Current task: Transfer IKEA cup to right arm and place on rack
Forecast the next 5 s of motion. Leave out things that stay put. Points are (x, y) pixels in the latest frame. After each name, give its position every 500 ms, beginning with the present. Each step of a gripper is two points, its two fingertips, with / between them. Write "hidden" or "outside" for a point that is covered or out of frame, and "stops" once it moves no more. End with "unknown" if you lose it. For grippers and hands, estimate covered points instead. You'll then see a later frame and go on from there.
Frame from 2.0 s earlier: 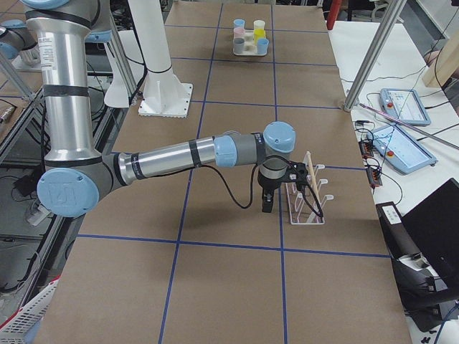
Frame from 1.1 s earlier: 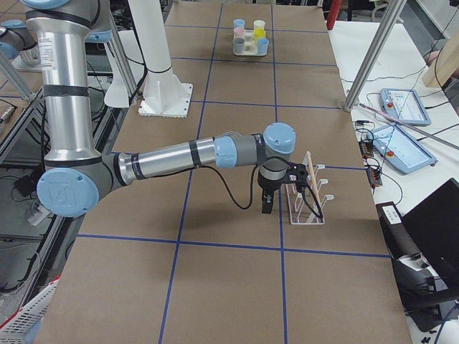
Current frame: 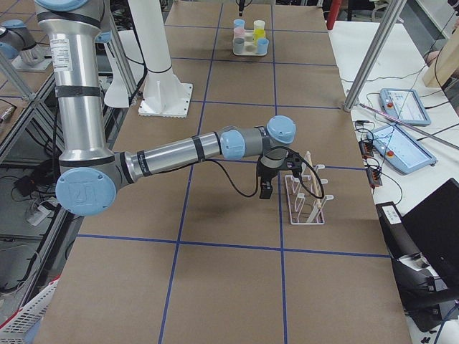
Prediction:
light blue cup: (239, 25) (239, 25) (239, 25) (239, 25) (245, 16) (252, 13) (258, 18) (260, 33) (258, 47) (254, 39) (249, 31)
robot's left gripper: (241, 10)/(240, 16) (237, 14)/(235, 20) (239, 18)/(237, 23) (238, 23)/(238, 23) (243, 13)/(243, 13) (253, 2)/(253, 2) (259, 7)/(259, 7) (257, 33)/(258, 33) (255, 47)/(255, 47) (247, 42)/(248, 41) (244, 35)/(244, 35)
robot's right gripper: (260, 176)/(262, 197) (260, 175)/(262, 195) (261, 173)/(264, 193) (261, 172)/(264, 192) (266, 163)/(270, 182) (268, 143)/(269, 161) (271, 112)/(268, 130) (269, 83)/(264, 103) (265, 63)/(259, 83) (259, 38)/(254, 57) (252, 28)/(248, 48)

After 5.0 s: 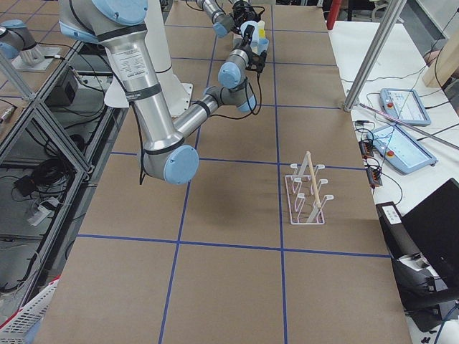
light blue cup: (250, 32) (247, 30) (244, 28) (244, 27) (244, 26) (250, 33) (255, 40) hidden (291, 137) (290, 148) (288, 161)
robot's left gripper: (244, 36)/(244, 35) (242, 33)/(242, 32) (238, 33)/(238, 32) (237, 32)/(238, 31) (238, 32)/(239, 31) (237, 32)/(247, 22) (248, 30)/(260, 16) (260, 32)/(268, 22) (267, 26)/(275, 20) stops
robot's right gripper: (252, 28)/(248, 48) (251, 25)/(246, 44) (251, 24)/(246, 43) (251, 24)/(247, 42) (250, 25)/(247, 40) (251, 25)/(248, 40) (262, 41)/(260, 55) (292, 88)/(292, 103) (297, 124)/(299, 138) (291, 139)/(294, 153) (292, 149)/(295, 163)

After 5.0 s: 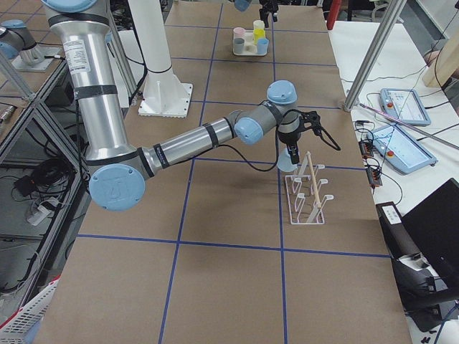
light blue cup: (288, 161) (290, 165) (292, 169) (291, 172) stops
robot's left gripper: (267, 27)/(275, 21) (267, 27)/(275, 21) (267, 26)/(275, 21) (264, 27)/(271, 22) (256, 26)/(259, 25) (249, 23)/(250, 24) (243, 21)/(244, 25) (239, 23)/(240, 28) (237, 27)/(238, 31) (238, 31)/(238, 31) (241, 24)/(241, 24)
robot's right gripper: (292, 149)/(295, 162) (295, 153)/(299, 166) (296, 158)/(300, 170) (295, 155)/(300, 171) (291, 150)/(296, 167) (286, 149)/(290, 166) (284, 147)/(287, 164) (283, 146)/(287, 164) (282, 145)/(286, 162) (281, 141)/(285, 158) (282, 138)/(285, 156)

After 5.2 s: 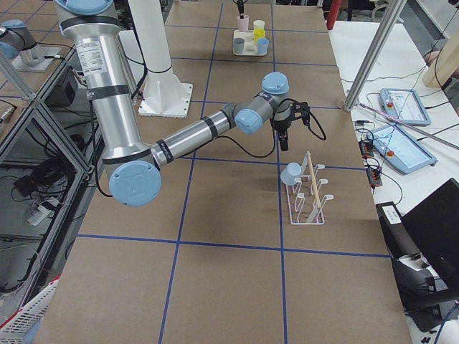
pink cup: (242, 23) (255, 20) (262, 19) (255, 21) (248, 22) (245, 21) stops
robot's left gripper: (242, 19)/(242, 19) (252, 17)/(253, 17) (261, 19)/(261, 18) (256, 25)/(256, 25) (244, 27)/(244, 26) (242, 25)/(242, 24) (237, 26)/(238, 26) (236, 28)/(236, 27) (236, 28)/(236, 27) (236, 28)/(238, 26) (232, 31)/(243, 20)
robot's right gripper: (282, 132)/(285, 150) (281, 104)/(280, 123) (273, 68)/(270, 90) (260, 46)/(258, 69) (247, 30)/(246, 52) (243, 21)/(243, 42) (244, 19)/(244, 40) (246, 19)/(246, 39) (246, 19)/(246, 37) stops

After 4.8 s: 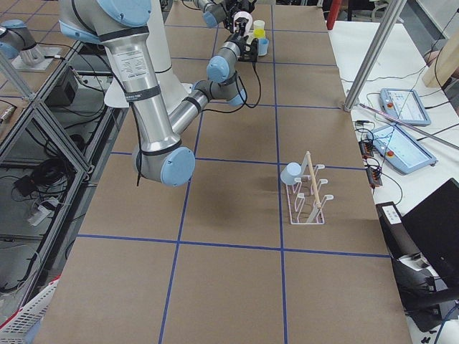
pink cup: (242, 22) (243, 22) (247, 27) (253, 37) (261, 56) (273, 95) (284, 134) (294, 167) (298, 174) (302, 180) (300, 181)
robot's left gripper: (233, 31)/(242, 22) (233, 31)/(244, 19) (237, 31)/(248, 19) (247, 27)/(257, 15) (260, 24)/(268, 14) (269, 24)/(276, 19) (270, 20)/(274, 22) stops
robot's right gripper: (247, 20)/(247, 35) (247, 20)/(247, 34) (248, 20)/(248, 35) (251, 24)/(251, 38) (264, 50)/(265, 65) (280, 88)/(281, 103) (293, 131)/(294, 146) (299, 163)/(302, 177) (307, 172)/(310, 186) (308, 169)/(311, 182) (305, 168)/(308, 182)

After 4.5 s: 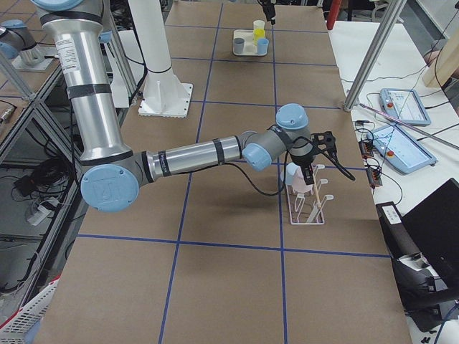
pink cup: (302, 181) (300, 181) (299, 181) (297, 182) (295, 184) stops
robot's left gripper: (269, 20)/(273, 24) (269, 21)/(273, 24) (269, 20)/(273, 24) (269, 20)/(273, 23) (269, 20)/(273, 24) (266, 21)/(270, 25) (255, 18)/(258, 25) (244, 23)/(245, 32) (242, 28)/(242, 37) (238, 33)/(238, 41) (236, 38)/(236, 42)
robot's right gripper: (308, 169)/(311, 182) (305, 168)/(308, 182) (304, 169)/(307, 182) (303, 171)/(306, 184) (300, 171)/(304, 184) (299, 166)/(304, 185) (293, 153)/(297, 172) (289, 140)/(293, 159) (284, 131)/(287, 151) (282, 130)/(285, 149) (280, 130)/(284, 149)

